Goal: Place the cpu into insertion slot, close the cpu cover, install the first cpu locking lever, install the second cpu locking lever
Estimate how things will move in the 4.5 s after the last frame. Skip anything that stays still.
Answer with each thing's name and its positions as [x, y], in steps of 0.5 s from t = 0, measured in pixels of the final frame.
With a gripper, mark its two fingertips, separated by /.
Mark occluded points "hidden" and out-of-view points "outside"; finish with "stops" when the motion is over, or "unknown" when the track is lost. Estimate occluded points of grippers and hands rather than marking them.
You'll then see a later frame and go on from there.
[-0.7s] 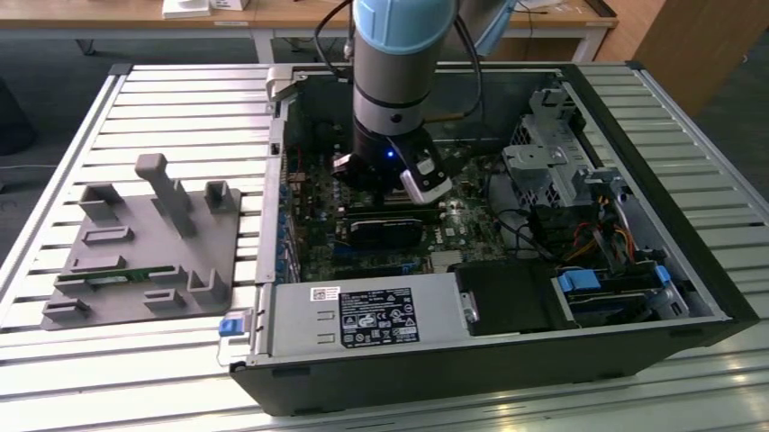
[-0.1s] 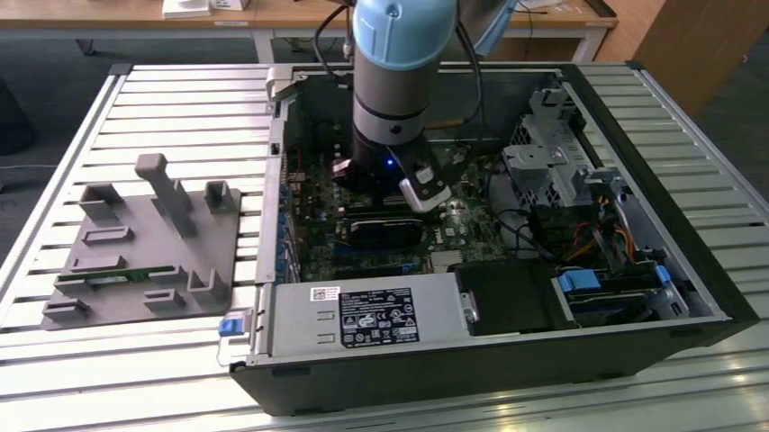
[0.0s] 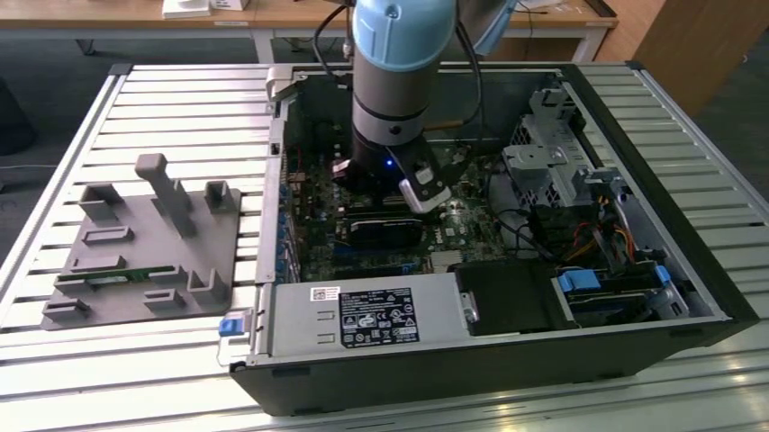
gripper: [377, 210]/[376, 210] [374, 210]/[373, 210] [373, 211]/[372, 211] [372, 209]/[371, 209] [371, 207]/[370, 207] [369, 205]/[368, 205] [368, 205]/[367, 205] [368, 203]/[367, 203] [368, 197]/[367, 197] [368, 190]/[367, 190]

